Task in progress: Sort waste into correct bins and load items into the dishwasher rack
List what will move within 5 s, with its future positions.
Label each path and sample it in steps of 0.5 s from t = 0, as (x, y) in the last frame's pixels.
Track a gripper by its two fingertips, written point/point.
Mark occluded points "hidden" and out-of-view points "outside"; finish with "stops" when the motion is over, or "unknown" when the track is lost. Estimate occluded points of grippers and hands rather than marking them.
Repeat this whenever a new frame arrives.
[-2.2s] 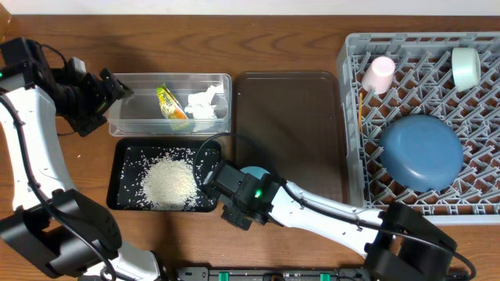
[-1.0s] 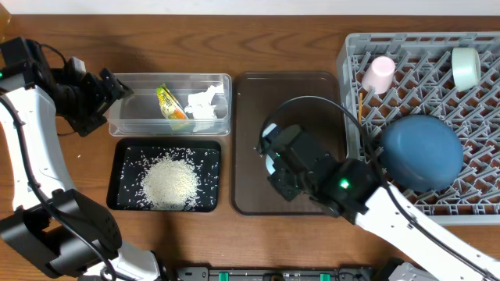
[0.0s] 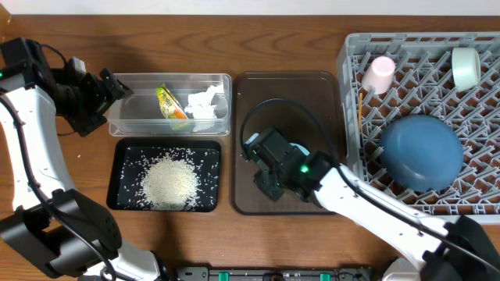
small light blue bowl: (289, 165) (288, 166) (286, 164) (306, 137) (412, 95) (445, 95) (458, 103) (470, 112) (470, 120) stops
right gripper: (277, 182)/(282, 176) (277, 183)/(282, 178) (276, 181)/(280, 176) (299, 155)/(303, 149) (407, 101)/(410, 96) (447, 101)/(449, 95) (471, 113)/(473, 107) (490, 123)/(492, 117) outside outside (345, 89)/(340, 68)

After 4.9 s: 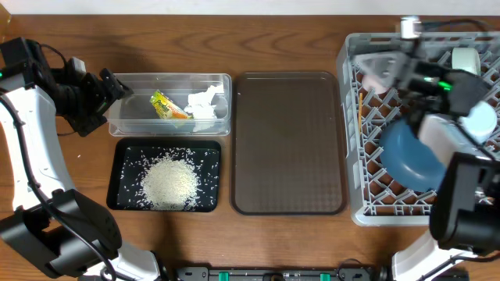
right gripper: (364, 80)/(355, 59) (268, 122)/(277, 103) (250, 158)/(274, 127) (260, 158)/(289, 123) (260, 158)/(289, 123) (260, 158)/(289, 123) (272, 133)/(292, 95) (352, 123)/(380, 107) (406, 142)/(453, 156) (394, 146)/(433, 161) (388, 147)/(426, 158)

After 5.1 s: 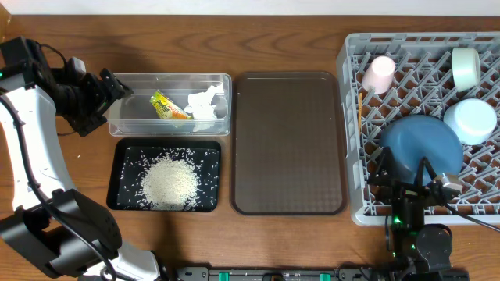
left gripper: (131, 92)/(129, 94) (131, 92)/(129, 94) (131, 92)/(129, 94) (131, 92)/(129, 94) (131, 92)/(129, 94) (131, 92)/(129, 94) (132, 92)/(129, 94) (133, 91)/(130, 94) (134, 90)/(131, 93) (188, 113)/(185, 119) (205, 173)/(203, 187)
right gripper: (387, 147)/(425, 158) (384, 147)/(420, 157) (383, 148)/(419, 156) (374, 152)/(414, 158) (369, 157)/(416, 159) (371, 159)/(422, 158) stops

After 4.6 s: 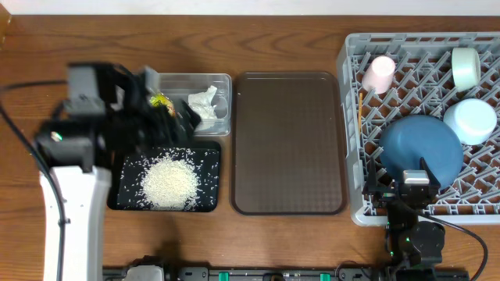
left gripper: (198, 118)/(195, 124) (206, 187)/(204, 203) (183, 161)/(215, 175) (166, 154)/(211, 165) (144, 159)/(190, 161) (130, 162)/(176, 158) (130, 160)/(177, 156) stops

